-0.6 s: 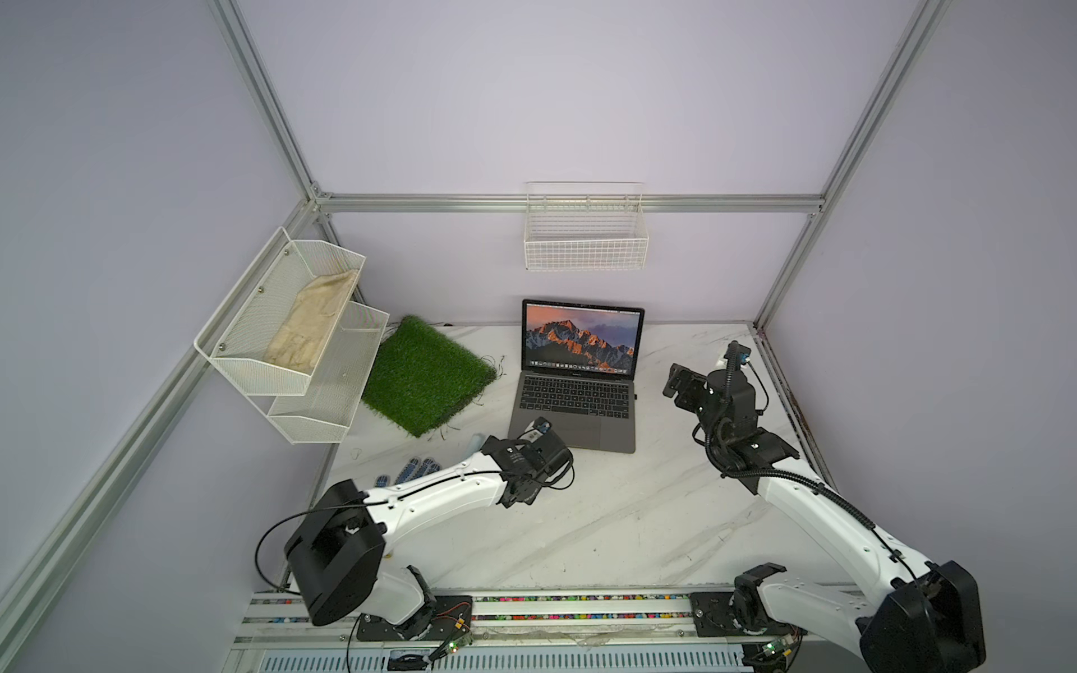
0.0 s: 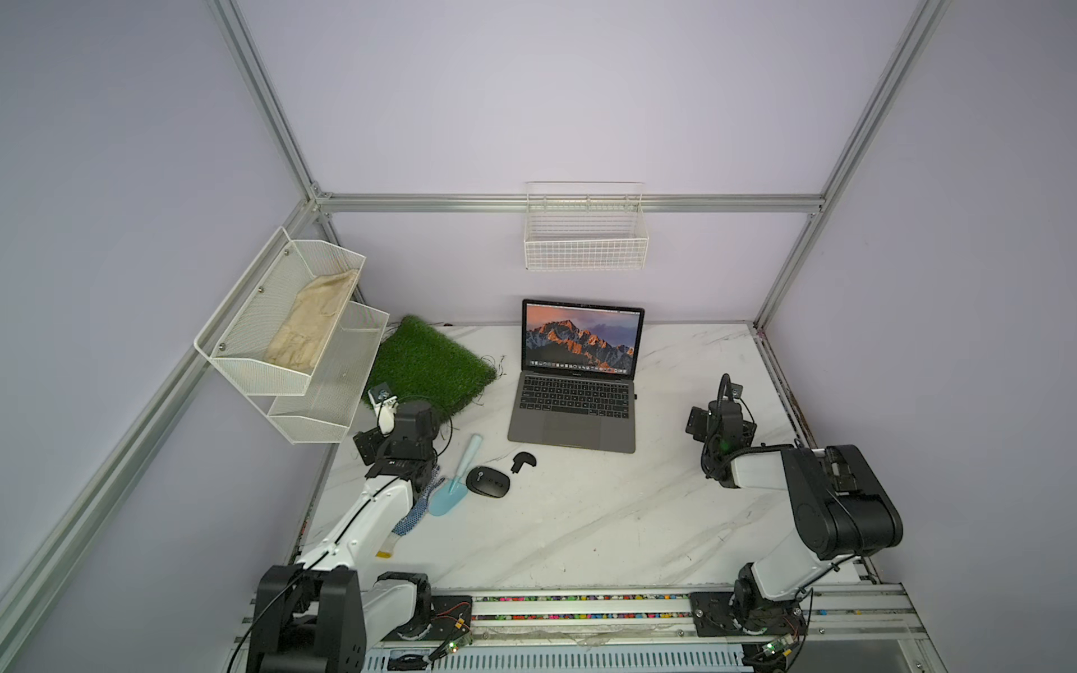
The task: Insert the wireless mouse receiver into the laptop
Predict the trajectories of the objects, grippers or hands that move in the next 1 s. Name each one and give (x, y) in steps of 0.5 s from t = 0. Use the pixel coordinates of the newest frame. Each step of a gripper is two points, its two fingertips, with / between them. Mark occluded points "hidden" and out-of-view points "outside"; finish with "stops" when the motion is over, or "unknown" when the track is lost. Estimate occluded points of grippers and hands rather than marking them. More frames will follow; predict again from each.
robot's left gripper: (361, 433)/(405, 413) (399, 421)/(441, 414) (404, 419)/(446, 414)
robot's right gripper: (701, 410)/(740, 421) (682, 408)/(720, 412) (685, 401)/(723, 406)

